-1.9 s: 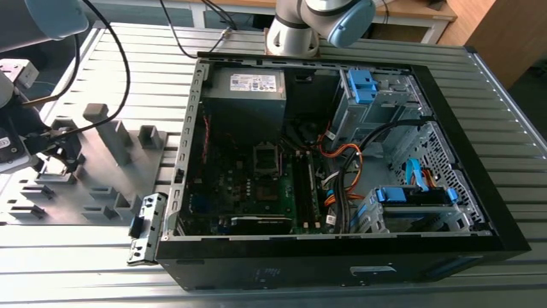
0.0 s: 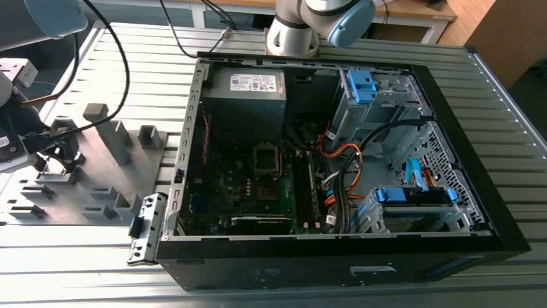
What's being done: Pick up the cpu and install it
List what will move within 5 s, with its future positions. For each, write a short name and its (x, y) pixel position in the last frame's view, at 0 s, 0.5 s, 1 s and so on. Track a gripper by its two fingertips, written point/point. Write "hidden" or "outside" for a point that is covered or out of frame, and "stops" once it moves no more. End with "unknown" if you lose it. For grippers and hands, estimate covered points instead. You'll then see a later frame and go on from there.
square silver CPU: (56, 167) (56, 167) (56, 167) (56, 167) (56, 167) (56, 167) (55, 166) (54, 164) (50, 161) (46, 157) (41, 153)
gripper: (77, 171)/(50, 172) (77, 171)/(50, 172) (76, 171)/(50, 172) (76, 171)/(50, 172) (74, 171)/(53, 172) (74, 171)/(53, 172) (74, 171)/(52, 172) (73, 169)/(51, 170) (69, 166)/(47, 167) (66, 163)/(43, 163) (62, 158)/(38, 159)

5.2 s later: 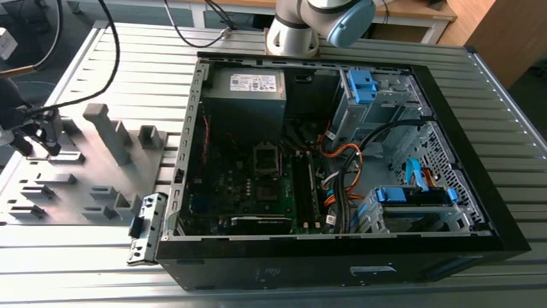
square silver CPU: (39, 151) (35, 148) (32, 144) (27, 139) (21, 134) (14, 127) (8, 120) (3, 114) (1, 110) hidden hidden
gripper: (60, 157)/(36, 157) (56, 152)/(32, 153) (52, 148)/(28, 149) (49, 145)/(23, 145) (43, 139)/(17, 139) (37, 133)/(11, 133) (31, 126)/(4, 126) (24, 119)/outside (16, 111)/outside (11, 105)/outside (10, 105)/outside

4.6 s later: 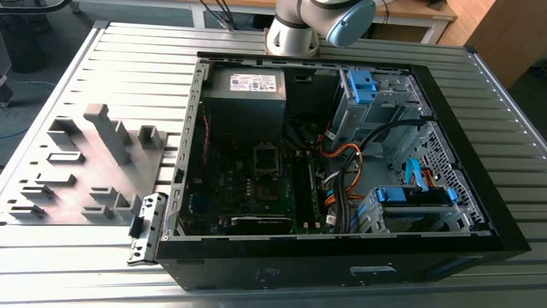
square silver CPU: hidden hidden hidden (1, 98) (5, 98) (11, 98) (18, 98) (28, 98) (39, 99) (50, 99) (62, 100)
gripper: (10, 105)/outside (10, 105)/outside (12, 105)/outside (20, 105)/outside (27, 105)/outside (36, 105)/(6, 105) (44, 105)/(14, 105) (53, 106)/(24, 106) (64, 106)/(35, 106) (75, 106)/(46, 106) (89, 106)/(60, 106)

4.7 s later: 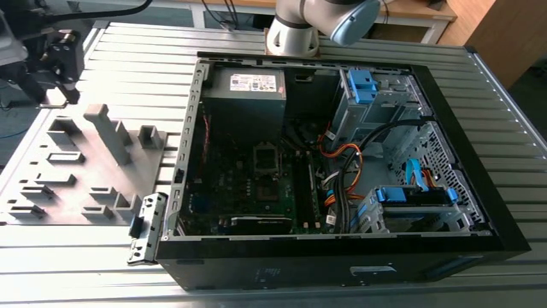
square silver CPU: (54, 99) (68, 100) (81, 100) (93, 100) (104, 101) (115, 101) (129, 102) (142, 102) (155, 103) (165, 103) (174, 104)
gripper: (81, 106)/(52, 106) (95, 107)/(66, 107) (108, 107)/(80, 107) (119, 107)/(90, 107) (128, 107)/(100, 108) (138, 108)/(111, 108) (150, 108)/(122, 108) (163, 108)/(136, 108) (176, 108)/(149, 109) (186, 109)/(159, 109) (196, 109)/(169, 109)

